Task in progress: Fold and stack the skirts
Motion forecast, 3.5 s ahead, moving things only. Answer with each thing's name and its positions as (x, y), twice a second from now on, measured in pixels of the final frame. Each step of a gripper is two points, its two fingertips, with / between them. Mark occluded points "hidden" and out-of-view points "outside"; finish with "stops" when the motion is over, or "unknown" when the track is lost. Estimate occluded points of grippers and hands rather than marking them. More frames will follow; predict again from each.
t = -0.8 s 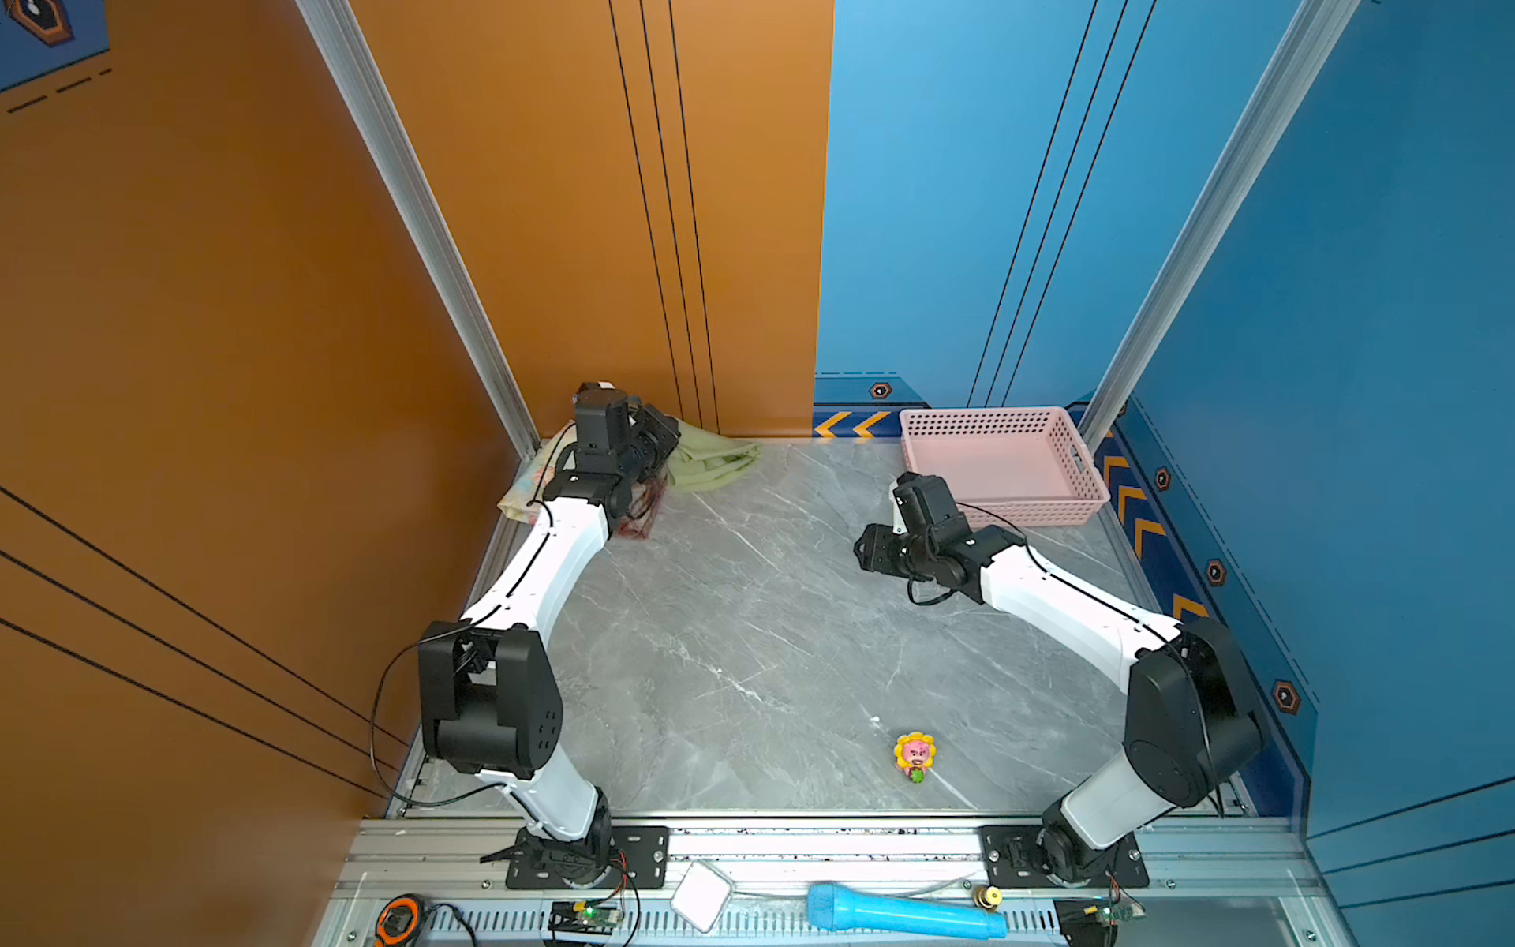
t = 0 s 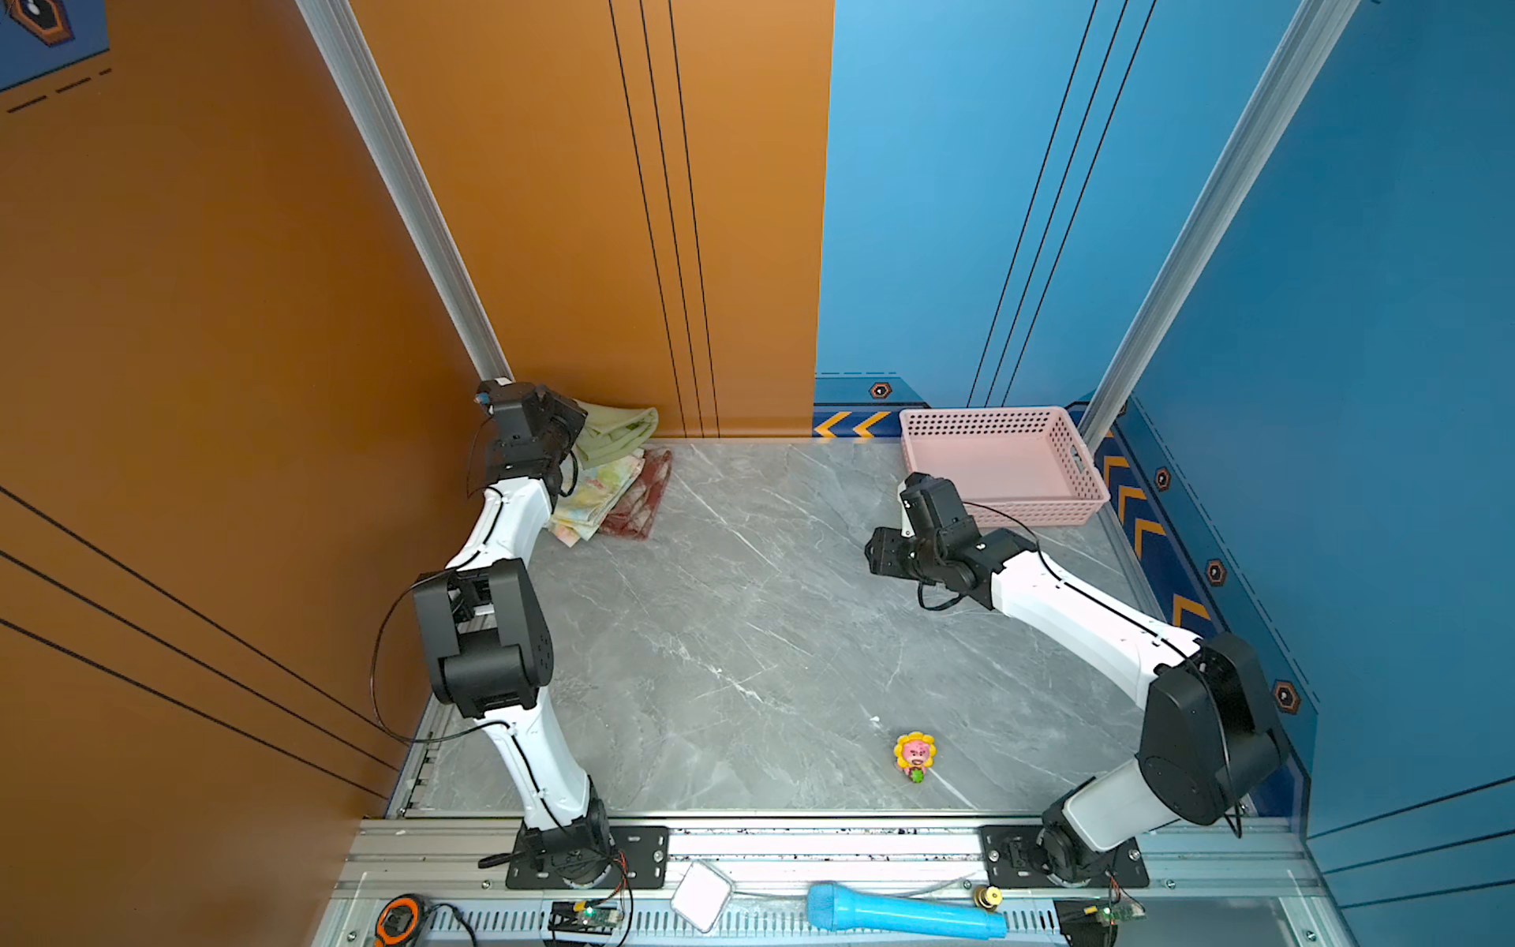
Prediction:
olive green skirt: (604, 436) (604, 481) (596, 488) stops
robot's left gripper: (571, 404)/(572, 401) (575, 486)/(579, 475) (546, 517)/(577, 472) (553, 520)/(606, 493) (559, 574)/(618, 558) (576, 581)/(632, 572) stops
robot's right gripper: (867, 550)/(898, 555) (872, 546)/(905, 550) (899, 534)/(955, 543) (1007, 545)/(1064, 568) (1030, 572)/(1087, 598) (1017, 560)/(1076, 579) (987, 567)/(1045, 577) (993, 565)/(1051, 575)

